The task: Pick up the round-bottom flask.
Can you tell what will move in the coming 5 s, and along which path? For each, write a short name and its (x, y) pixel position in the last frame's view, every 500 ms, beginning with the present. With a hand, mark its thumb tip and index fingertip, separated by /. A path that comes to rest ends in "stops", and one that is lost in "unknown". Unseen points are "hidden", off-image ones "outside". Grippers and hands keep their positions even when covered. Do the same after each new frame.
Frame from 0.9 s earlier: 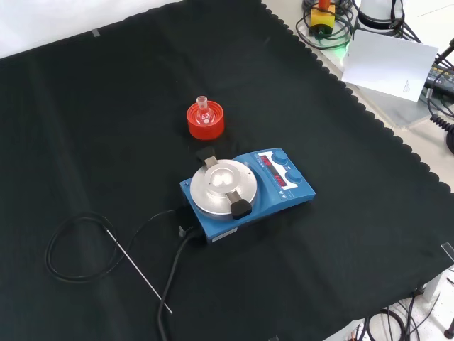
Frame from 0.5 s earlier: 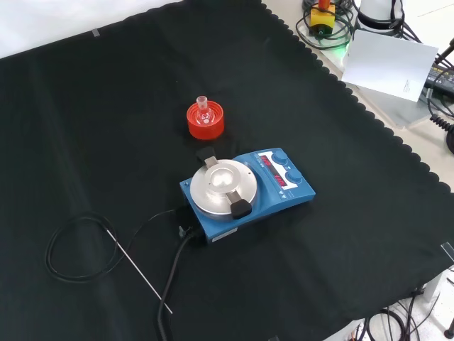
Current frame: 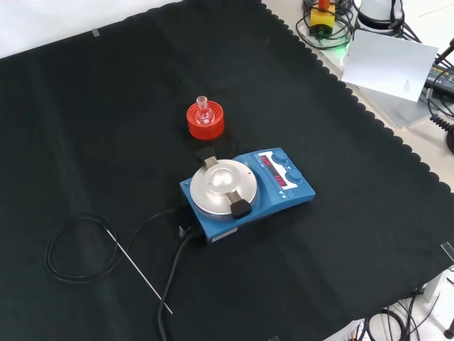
white and black five-fingered robot hand: outside outside (223, 14)/(186, 2) (220, 40)/(182, 29) (216, 73)/(179, 64) (214, 82)/(179, 74) (217, 96)/(185, 92) (215, 101)/(183, 98) (214, 106)/(182, 103) (211, 108)/(184, 104) (210, 108)/(187, 103)

